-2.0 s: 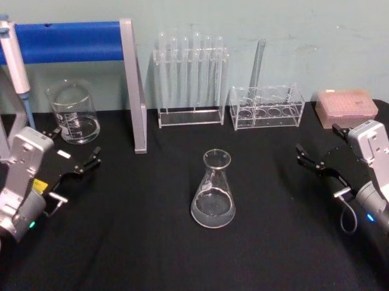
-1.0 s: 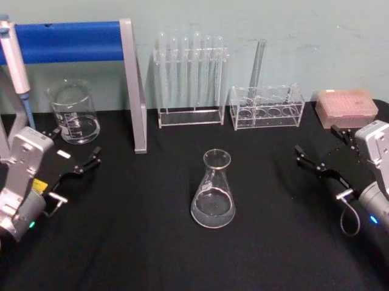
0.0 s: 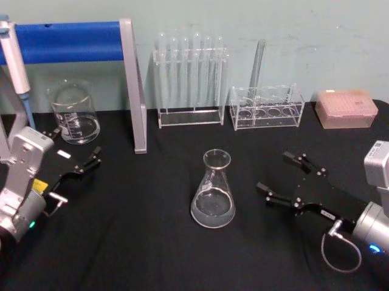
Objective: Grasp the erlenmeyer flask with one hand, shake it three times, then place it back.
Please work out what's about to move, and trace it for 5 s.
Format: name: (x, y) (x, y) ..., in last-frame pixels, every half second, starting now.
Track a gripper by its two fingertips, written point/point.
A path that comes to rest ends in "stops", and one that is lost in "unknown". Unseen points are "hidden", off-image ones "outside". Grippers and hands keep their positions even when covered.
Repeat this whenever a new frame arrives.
glass Erlenmeyer flask: (213, 192) (213, 192) (213, 192) (213, 192) (213, 192) (213, 192) (213, 192) (213, 192) (213, 192) (213, 193) (219, 178)
robot's right gripper: (261, 187)/(287, 158) (238, 193)/(259, 162) (221, 188)/(241, 158) (209, 184)/(229, 155) (205, 184)/(225, 155) (204, 184)/(224, 155) (205, 184)/(224, 155) (205, 184)/(224, 155) (208, 177)/(219, 160) (210, 175)/(218, 162) (220, 157)/(230, 145)

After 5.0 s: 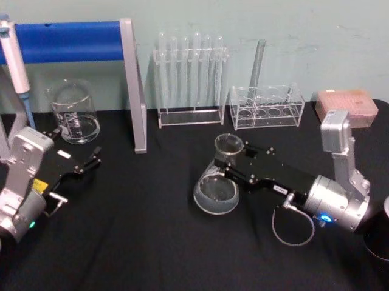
glass Erlenmeyer flask: (219, 178) (255, 142) (294, 129) (268, 136) (218, 150) (193, 159) (251, 129) (316, 121) (292, 126) (210, 152) (192, 158)
robot's right gripper: (220, 157)/(230, 145) (259, 119)/(273, 110) (299, 107)/(315, 100) (275, 112)/(291, 103) (209, 134)/(222, 121) (193, 138)/(205, 124) (258, 106)/(272, 97) (322, 100)/(339, 94) (294, 105)/(311, 97) (208, 132)/(220, 120) (192, 136)/(204, 123)

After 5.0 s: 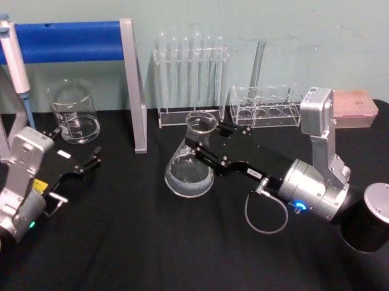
glass Erlenmeyer flask: (192, 158) (250, 135) (260, 132) (237, 142) (215, 153) (200, 159) (235, 141) (264, 130) (266, 133) (260, 138) (227, 150)
robot's right gripper: (192, 136)/(204, 123) (248, 110)/(262, 101) (320, 99)/(337, 94) (302, 105)/(318, 99) (224, 129)/(237, 118) (187, 146)/(199, 133) (232, 118)/(246, 108) (322, 102)/(339, 97) (337, 104)/(354, 99) (250, 119)/(265, 110) (213, 133)/(225, 122)

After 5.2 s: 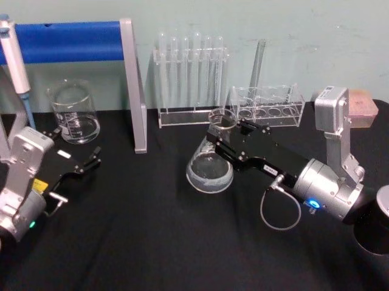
glass Erlenmeyer flask: (213, 155) (215, 158) (217, 171) (215, 180) (211, 186) stops
robot's right gripper: (213, 133)/(225, 122) (214, 138)/(226, 127) (216, 152)/(227, 141) (212, 160)/(223, 149) (207, 167)/(217, 155) (205, 170)/(215, 157) (205, 172)/(215, 159) (206, 173)/(216, 160) (206, 172)/(216, 160) (206, 173)/(216, 160) (201, 179)/(221, 153)

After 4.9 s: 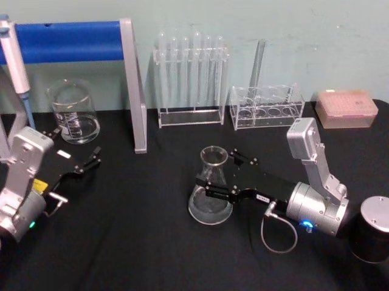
robot's right gripper: (201, 178)/(220, 154) (200, 180)/(222, 153) (200, 180)/(222, 153) (208, 185)/(230, 157) (231, 184)/(254, 156) (259, 142)/(290, 122) (266, 131)/(300, 118) (263, 148)/(296, 137) stops

